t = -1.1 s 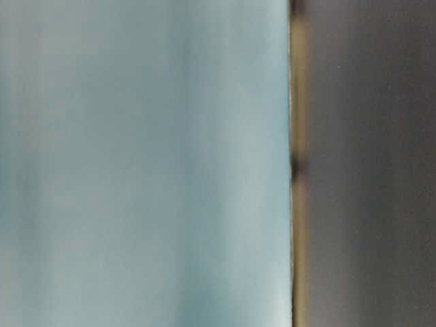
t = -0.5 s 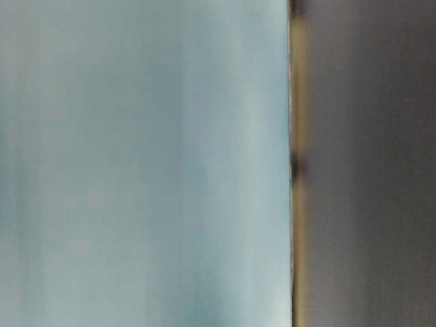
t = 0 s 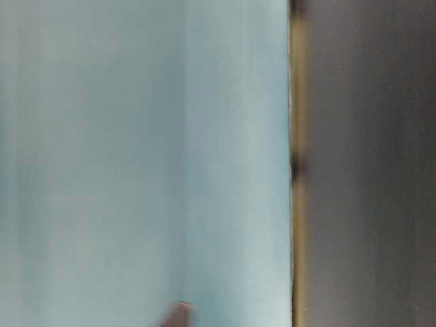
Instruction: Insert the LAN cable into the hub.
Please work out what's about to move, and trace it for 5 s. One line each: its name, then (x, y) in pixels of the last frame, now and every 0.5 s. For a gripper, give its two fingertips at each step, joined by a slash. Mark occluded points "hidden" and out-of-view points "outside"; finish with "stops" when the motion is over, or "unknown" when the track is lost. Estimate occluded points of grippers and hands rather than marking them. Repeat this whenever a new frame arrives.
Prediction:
grey USB hub: hidden hidden hidden hidden hidden hidden (429, 274) (426, 274) (423, 268) (420, 262) (418, 262)
blue LAN cable: hidden hidden hidden hidden hidden hidden hidden hidden hidden (431, 141) (424, 150)
left gripper: (183, 305)/(187, 310) outside (420, 293)/(432, 300) (429, 289)/(434, 300) (435, 292)/(435, 306) (429, 293)/(435, 305) (417, 289)/(435, 298) (411, 288)/(435, 294) (408, 280)/(434, 286) (403, 271)/(432, 276) (402, 270)/(431, 275)
right gripper: outside outside outside outside outside outside (418, 106)/(435, 90) (433, 122)/(435, 110) (435, 128)/(435, 122) (435, 133)/(435, 132) (435, 156)/(435, 153)

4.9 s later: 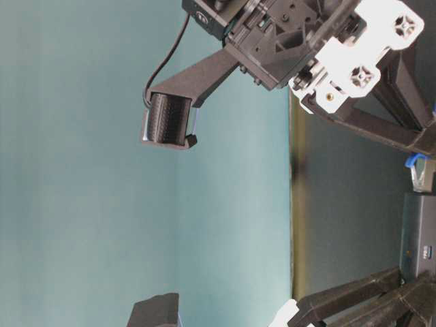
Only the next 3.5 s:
grey USB hub: (420, 262) (414, 261) (414, 256) (414, 251) (414, 250) (419, 256) (410, 247) hidden
blue LAN cable: (424, 151) (424, 146) (425, 154) (426, 161) (427, 167) (425, 173) (425, 131) hidden
left gripper: (403, 270)/(432, 275) (399, 268)/(428, 273) (399, 262)/(427, 267) (398, 255)/(427, 262) (399, 252)/(428, 259) (404, 257)/(433, 265) (394, 248)/(424, 255) (397, 254)/(433, 276)
right gripper: (435, 154)/(435, 151) (433, 161)/(435, 158) (434, 162)/(435, 160) (435, 164)/(435, 161) (435, 166)/(435, 163) (435, 171)/(435, 168) (430, 184)/(435, 191) (429, 168)/(435, 173)

